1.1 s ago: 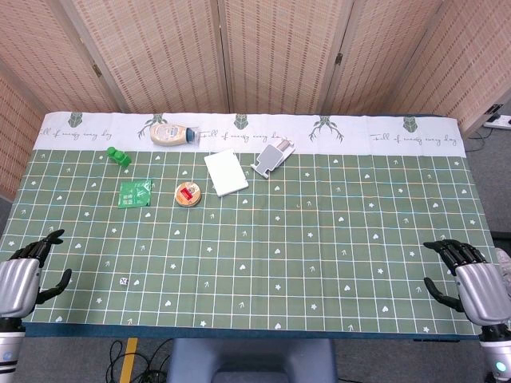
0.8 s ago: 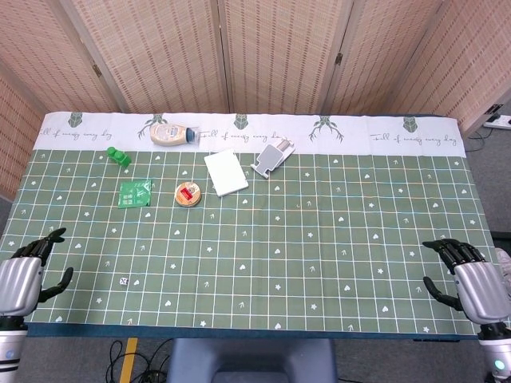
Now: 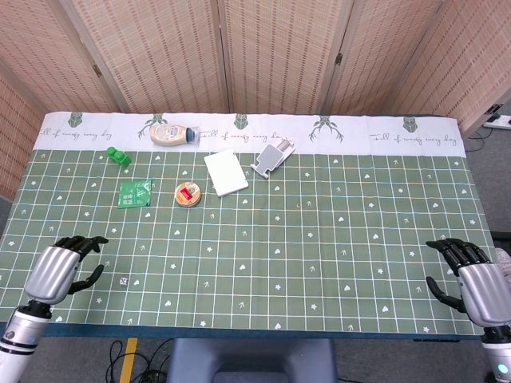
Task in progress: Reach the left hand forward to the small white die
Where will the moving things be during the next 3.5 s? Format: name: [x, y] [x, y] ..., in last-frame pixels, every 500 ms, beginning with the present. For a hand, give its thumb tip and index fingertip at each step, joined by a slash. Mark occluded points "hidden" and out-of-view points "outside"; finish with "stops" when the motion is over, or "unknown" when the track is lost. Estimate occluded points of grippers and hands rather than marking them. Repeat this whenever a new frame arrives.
small white die: [124, 281] [124, 281] [124, 281] [124, 281] [124, 280] [128, 272] [145, 247] [156, 257]
left hand: [101, 266]/[107, 241] [125, 278]/[133, 257] [128, 286]/[132, 269] [125, 288]/[128, 274] [125, 285]/[126, 274] [126, 276]/[127, 263] [133, 247]/[137, 221] [129, 241]/[127, 200]

